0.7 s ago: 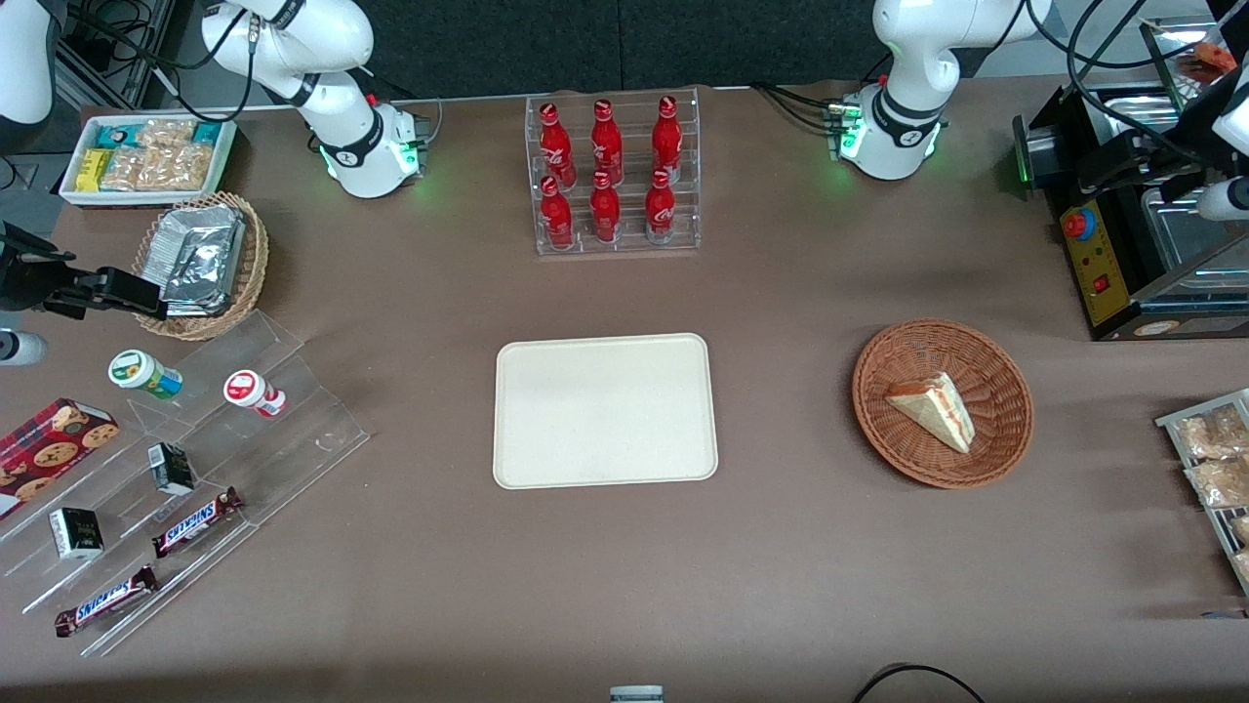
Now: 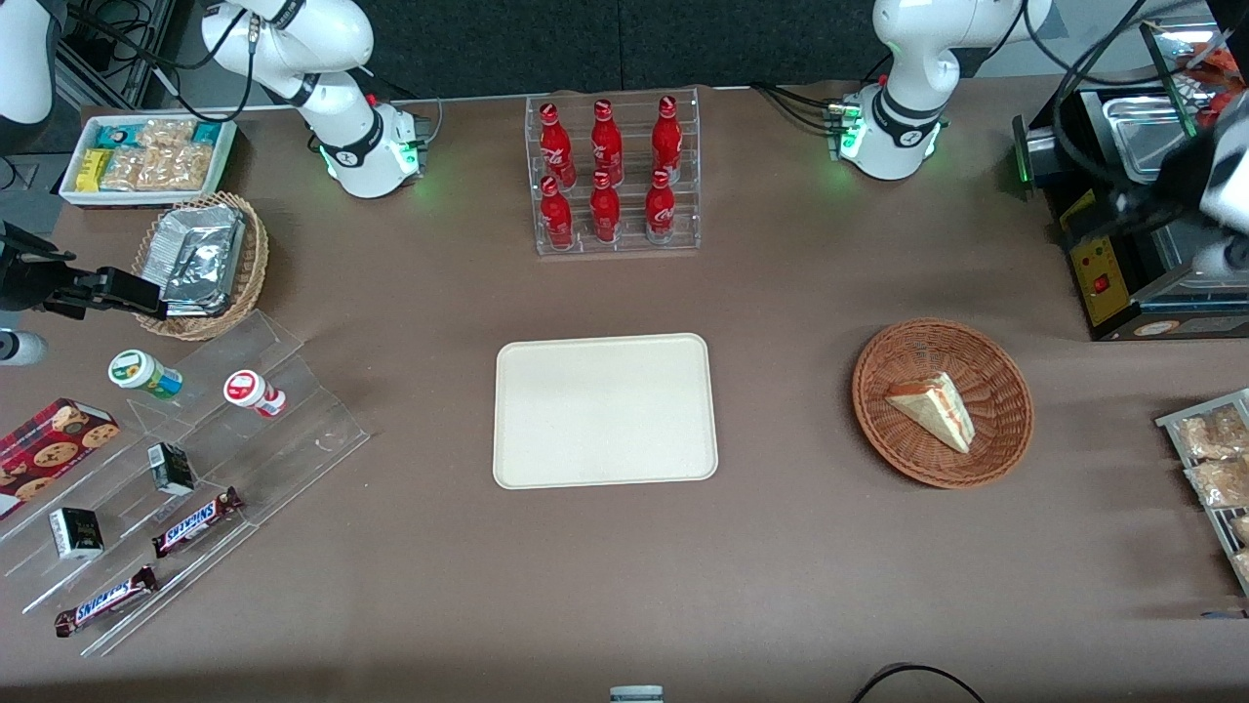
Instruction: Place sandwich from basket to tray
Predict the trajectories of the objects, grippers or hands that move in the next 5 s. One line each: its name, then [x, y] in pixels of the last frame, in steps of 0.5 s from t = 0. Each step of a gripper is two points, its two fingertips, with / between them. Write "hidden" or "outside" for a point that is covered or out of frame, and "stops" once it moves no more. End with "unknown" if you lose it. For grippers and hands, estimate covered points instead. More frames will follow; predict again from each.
triangular sandwich: [937, 410] [937, 410] [937, 410] [937, 410] [937, 410] [937, 410] [937, 413] [948, 407] [951, 395] [887, 387] [776, 388]
gripper: [1062, 248]/[1135, 229] [1014, 351]/[1064, 307] [952, 411]/[986, 363] [941, 413]/[972, 367] [935, 415]/[963, 371] [929, 415]/[955, 373] [931, 406]/[940, 391] [938, 402]/[943, 394] [965, 375]/[971, 368] [877, 357]/[885, 351] [760, 349]/[769, 346]

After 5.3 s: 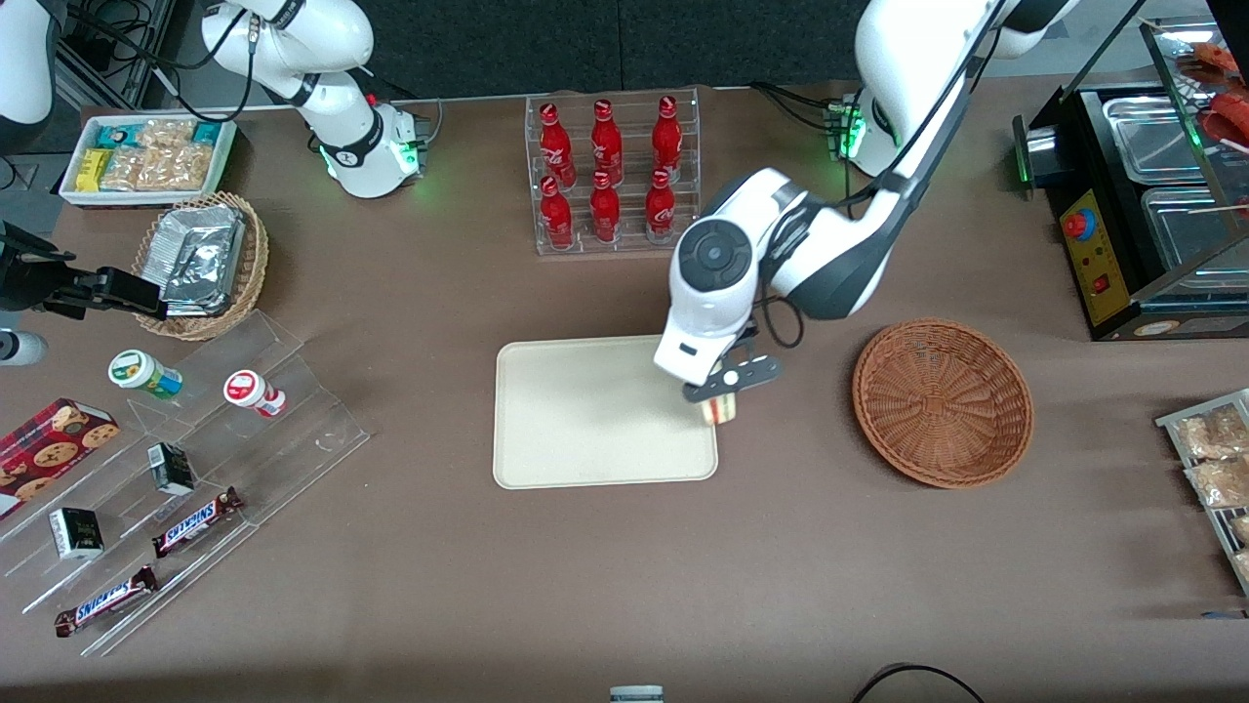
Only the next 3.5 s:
triangular sandwich: [716, 392] [665, 400] [647, 400] stops
gripper: [707, 357]/[715, 354] [659, 373]/[667, 371] [642, 378]/[650, 376] [632, 384]/[654, 379] [649, 390]/[705, 373] [742, 366]/[803, 335] [850, 331]/[920, 300] [957, 267]/[1038, 248]

